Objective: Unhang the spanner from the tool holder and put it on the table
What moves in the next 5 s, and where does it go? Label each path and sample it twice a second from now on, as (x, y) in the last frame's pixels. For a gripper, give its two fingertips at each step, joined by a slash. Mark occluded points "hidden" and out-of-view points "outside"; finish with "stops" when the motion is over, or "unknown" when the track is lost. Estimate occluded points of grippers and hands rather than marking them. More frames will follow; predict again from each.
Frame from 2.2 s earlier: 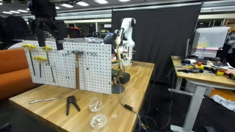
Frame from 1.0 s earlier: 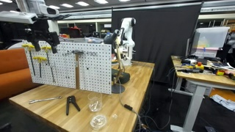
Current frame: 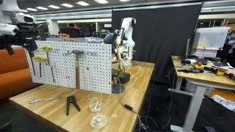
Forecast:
gripper: (33, 56)/(14, 54) (33, 56)/(14, 54) (31, 58)/(15, 55) (36, 64)/(22, 62) (37, 63)/(23, 61) (37, 61)/(24, 59) (55, 62)/(45, 61) (55, 62)/(45, 62) (55, 66)/(44, 65) (58, 72)/(48, 71) (60, 73)/(50, 72)

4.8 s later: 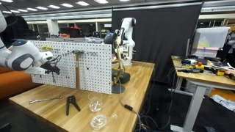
small silver spanner: (52, 74) (52, 74) (56, 74) (57, 74) (55, 74) (51, 74) (45, 77) (43, 84) (41, 88) (43, 89) (45, 92)
gripper: (59, 73)/(49, 73) (62, 73)/(53, 72) (63, 73)/(56, 73) (59, 74)/(57, 74) (58, 74)/(57, 74) (53, 75)/(51, 75) (46, 75)/(44, 74) (45, 85)/(43, 85) (42, 87)/(40, 87) (44, 88)/(43, 88) (46, 88)/(43, 86)

